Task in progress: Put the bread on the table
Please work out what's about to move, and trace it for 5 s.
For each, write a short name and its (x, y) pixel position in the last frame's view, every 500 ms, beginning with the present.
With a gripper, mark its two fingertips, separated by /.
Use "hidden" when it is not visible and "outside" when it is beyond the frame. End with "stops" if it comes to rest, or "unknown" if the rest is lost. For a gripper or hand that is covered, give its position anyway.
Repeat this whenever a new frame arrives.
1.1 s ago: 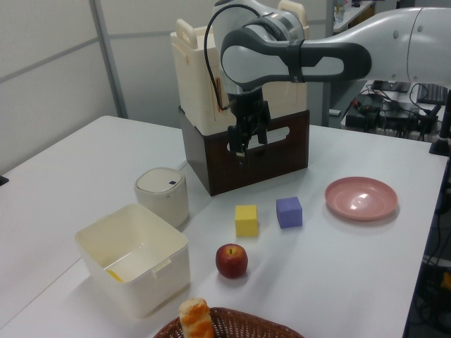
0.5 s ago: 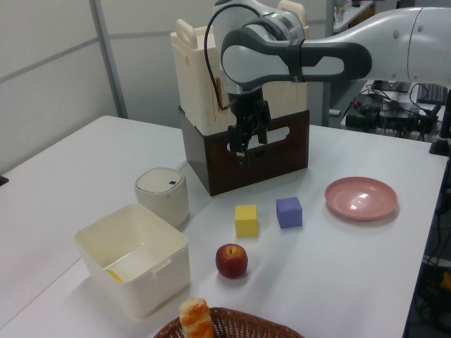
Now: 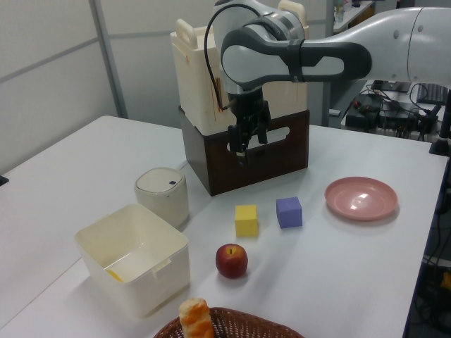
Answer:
golden bread roll: (197, 325) (197, 325) (197, 325) (197, 325) (197, 325) (197, 325) (197, 325) (197, 325) (197, 325) (197, 325) (202, 314)
gripper: (263, 144)/(246, 163) (263, 144)/(246, 163) (262, 145)/(245, 164) (261, 147)/(244, 166) (258, 155)/(242, 174) (239, 183)/(225, 204) (217, 209)/(207, 235) (201, 246)/(195, 277) (199, 268)/(194, 301) (196, 297)/(193, 329) (197, 306)/(196, 313)

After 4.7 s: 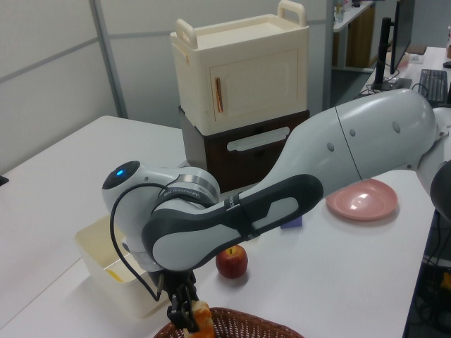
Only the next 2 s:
golden bread roll: (199, 327) (205, 307) (241, 233) (277, 239) (287, 267)
gripper: (197, 308)/(195, 330) (203, 288)/(202, 295) (242, 218)/(240, 222) (270, 172)/(264, 185) (281, 156)/(270, 175)

